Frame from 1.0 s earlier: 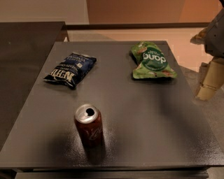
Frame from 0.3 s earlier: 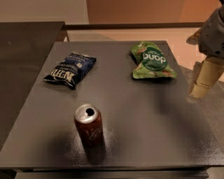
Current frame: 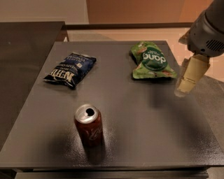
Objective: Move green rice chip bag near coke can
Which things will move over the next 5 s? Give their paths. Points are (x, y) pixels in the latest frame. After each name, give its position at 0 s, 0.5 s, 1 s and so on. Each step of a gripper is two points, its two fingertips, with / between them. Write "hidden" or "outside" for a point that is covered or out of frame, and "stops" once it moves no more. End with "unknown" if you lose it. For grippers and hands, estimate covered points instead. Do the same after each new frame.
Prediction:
robot gripper: (180, 95)/(179, 41) (166, 85)/(175, 42) (157, 77)/(174, 43) (151, 69)/(174, 45) (147, 66)/(175, 49) (142, 66)/(174, 51) (138, 66)/(172, 53) (137, 66)/(169, 55) (139, 67)/(165, 58) (141, 67)/(160, 58) (144, 66)/(153, 59)

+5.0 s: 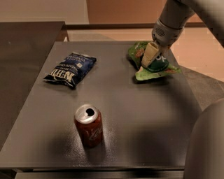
green rice chip bag: (152, 62) (152, 63) (151, 64) (150, 66) (148, 69) (150, 80) (149, 92) (145, 103) (140, 110) (136, 115) (133, 116)
robot gripper: (144, 66)/(153, 59) (147, 66)/(151, 62) (148, 68)/(150, 63) (148, 70)/(150, 65) (147, 72)/(149, 67) (150, 84)/(151, 79) (150, 96)/(152, 90) (147, 107)/(148, 100) (142, 115)/(143, 108) (139, 119)/(140, 112) (136, 121)/(137, 114)

